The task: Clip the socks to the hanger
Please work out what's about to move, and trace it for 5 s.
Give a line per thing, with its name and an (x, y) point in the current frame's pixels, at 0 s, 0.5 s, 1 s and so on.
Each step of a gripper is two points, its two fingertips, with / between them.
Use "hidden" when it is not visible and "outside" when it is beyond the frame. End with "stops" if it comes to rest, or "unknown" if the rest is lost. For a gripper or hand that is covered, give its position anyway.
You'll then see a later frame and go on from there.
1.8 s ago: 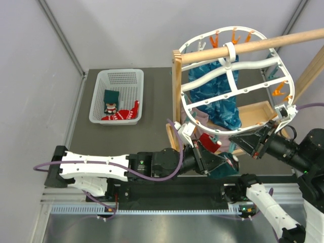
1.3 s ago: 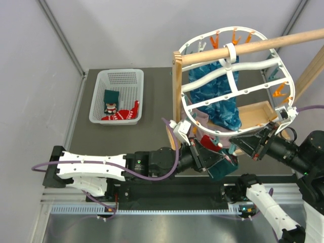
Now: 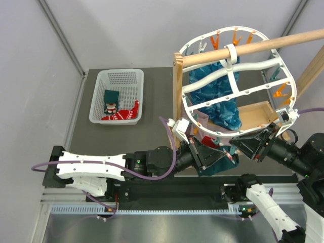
white oval clip hanger: (238, 82) (237, 83) (241, 87) (240, 87) (238, 85) (237, 85) (239, 89) (239, 89) (239, 89) (239, 90) (241, 91)
dark green Christmas sock: (220, 161) (223, 159) (232, 159) (228, 159) (218, 158) (208, 143) (206, 142) (205, 142) (207, 144) (219, 153) (218, 147)
red patterned Christmas sock: (209, 145) (213, 144) (219, 150) (216, 152) (208, 148) (190, 132) (183, 130) (180, 130) (180, 131) (199, 145) (195, 142)
robot's left gripper: (224, 153)/(224, 153) (224, 152)/(224, 152) (222, 154)/(231, 157) (240, 190)/(251, 206) (229, 149)/(244, 160) (206, 137)/(220, 145) (199, 134)/(214, 142) (195, 136)/(210, 143) (200, 140)/(213, 148) (210, 162)/(217, 175) (242, 189)/(243, 208)
robot's right gripper: (230, 137)/(232, 136) (229, 141)/(235, 135) (233, 146)/(245, 137) (231, 145)/(241, 137) (230, 143)/(238, 137) (238, 148)/(250, 138) (247, 146)/(258, 136) (236, 143)/(248, 131) (236, 137)/(246, 129) (236, 135)/(245, 129) (233, 140)/(248, 133)

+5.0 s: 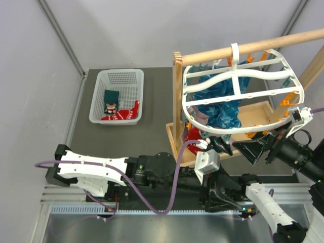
dark green Christmas sock: (218, 147) (231, 154) (229, 152) (224, 150) (219, 145) (217, 145) (212, 139) (214, 146) (214, 148) (222, 151) (227, 154)
red patterned Christmas sock: (194, 141) (207, 155) (204, 153) (198, 150) (195, 140) (192, 137) hidden hidden (190, 143) (199, 149) (207, 153)
robot's left gripper: (241, 188)/(242, 207) (250, 170)/(261, 191) (243, 153)/(259, 169) (235, 149)/(251, 164) (231, 149)/(246, 164) (229, 146)/(245, 160) (225, 134)/(238, 146) (230, 144)/(242, 157) (240, 148)/(241, 148) (250, 146)/(253, 148) (250, 144)/(253, 146)
robot's right gripper: (233, 139)/(247, 132) (244, 152)/(259, 144) (256, 148)/(271, 138) (244, 127)/(259, 120) (241, 124)/(249, 119) (238, 127)/(239, 125) (238, 136)/(240, 135) (236, 143)/(237, 142) (237, 142)/(238, 141) (243, 139)/(251, 133) (247, 133)/(257, 129)

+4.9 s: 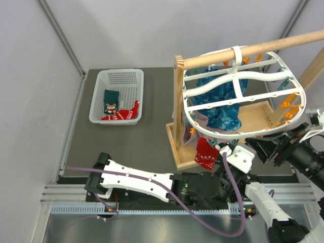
white oval clip hanger: (242, 93) (241, 92) (240, 89) (239, 88) (240, 90) (241, 91) (241, 91) (241, 90) (240, 87) stops
dark green Christmas sock: (227, 154) (226, 154) (225, 150) (220, 148) (216, 148) (216, 149) (220, 151) stops
red patterned Christmas sock: (207, 153) (207, 153) (205, 149) (197, 146) (193, 146) (194, 147) (200, 149) (203, 151) (202, 148) (199, 148) (202, 149)
robot's left gripper: (250, 144)/(253, 146) (252, 144)/(255, 145) (247, 149)/(261, 158) (226, 137)/(239, 148) (240, 147)/(249, 156) (236, 147)/(246, 156) (250, 149)/(252, 150) (248, 148)/(251, 150) (219, 156)/(232, 173) (163, 138)/(178, 145) (121, 121)/(134, 117)
robot's right gripper: (247, 133)/(256, 130) (249, 132)/(256, 129) (249, 128)/(252, 127) (240, 134)/(243, 132) (239, 138)/(242, 136) (237, 140)/(240, 138) (239, 137)/(246, 132) (246, 134)/(249, 132) (247, 130)/(248, 130) (246, 131)/(247, 131) (246, 132)/(246, 132)

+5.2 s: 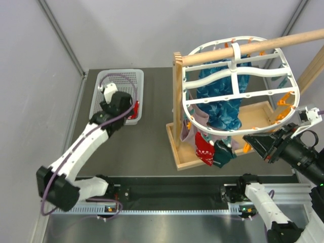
white oval clip hanger: (239, 86) (239, 85) (239, 85) (238, 84) (237, 83) (234, 79) (234, 78) (235, 80) stops
dark green Christmas sock: (223, 153) (216, 152) (220, 154) (217, 151) (217, 152) (215, 145) (215, 148) (215, 147) (217, 148) stops
red patterned Christmas sock: (205, 149) (197, 148) (201, 149) (198, 148) (198, 148) (196, 141) (196, 144) (196, 143) (198, 145) stops
red patterned Christmas sock: (123, 113) (123, 113) (123, 113) (123, 109) (129, 84) (153, 130) (181, 182) (230, 190) (239, 164) (235, 157) (240, 156)
robot's left gripper: (115, 113)/(127, 108) (126, 107)/(132, 104) (131, 113)/(138, 109) (134, 103)/(134, 103) (123, 76)/(123, 76) (152, 121)/(152, 121) (184, 175)/(184, 175) (229, 187)/(229, 187) (230, 164)/(230, 164) (230, 160)/(230, 160) (237, 160)/(237, 160)
robot's right gripper: (246, 132)/(246, 132) (245, 132)/(246, 132) (245, 133)/(246, 132) (244, 132)/(244, 132) (243, 131)/(244, 131) (241, 127)/(241, 127) (240, 128)/(241, 128) (240, 129)/(241, 129) (245, 128)/(245, 127) stops

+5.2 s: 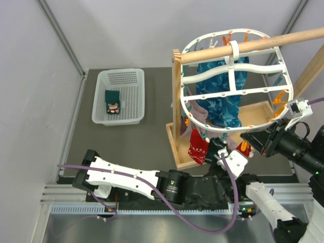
white oval clip hanger: (235, 81) (237, 85) (239, 88) (239, 89) (240, 90) (240, 90) (240, 90) (240, 91) (240, 90) stops
dark green Christmas sock: (215, 151) (218, 152) (217, 152) (206, 146) (199, 142) stops
red patterned Christmas sock: (198, 147) (201, 148) (200, 149) (192, 144) (188, 137) (187, 137) stops
red patterned Christmas sock: (241, 155) (240, 156) (235, 153) (219, 149) (207, 149) (204, 150) (205, 151) stops
robot's left gripper: (238, 159)/(238, 159) (240, 158)/(240, 158) (236, 156)/(236, 156) (216, 146)/(216, 146) (201, 142)/(201, 142) (199, 144)/(199, 144) (201, 145)/(201, 145) (202, 146)/(202, 146) (202, 146)/(202, 146) (203, 146)/(203, 146) (201, 145)/(204, 148)
robot's right gripper: (243, 131)/(243, 131) (241, 132)/(243, 132) (239, 136)/(251, 131) (241, 150)/(253, 140) (254, 157)/(266, 144) (252, 145)/(266, 137) (252, 134)/(262, 128) (250, 128)/(259, 123) (248, 126)/(255, 122) (247, 126)/(252, 122) (251, 123)/(252, 123)

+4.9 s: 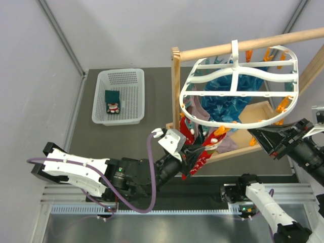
red patterned Christmas sock: (205, 151) (212, 150) (220, 150) (221, 149) (222, 147) (221, 146) (220, 146) stops
dark green Christmas sock: (112, 102) (112, 102) (112, 102) (112, 102) (112, 102) (116, 99) (122, 93) (124, 96) (125, 103) (129, 106) (131, 106)
robot's left gripper: (202, 146)/(203, 147) (187, 148)/(201, 160) (143, 143)/(157, 143) (114, 113)/(125, 105) (113, 101)/(119, 96) (117, 101)/(117, 101) (117, 78)/(117, 78) (120, 66)/(120, 66) (114, 104)/(121, 99) (126, 92)/(132, 90) (132, 98)/(133, 98)
robot's right gripper: (250, 123)/(251, 123) (251, 124)/(252, 123) (249, 126)/(250, 125) (249, 126)/(250, 126) (247, 127)/(248, 127) (245, 129)/(246, 128) (244, 130)/(245, 129) stops

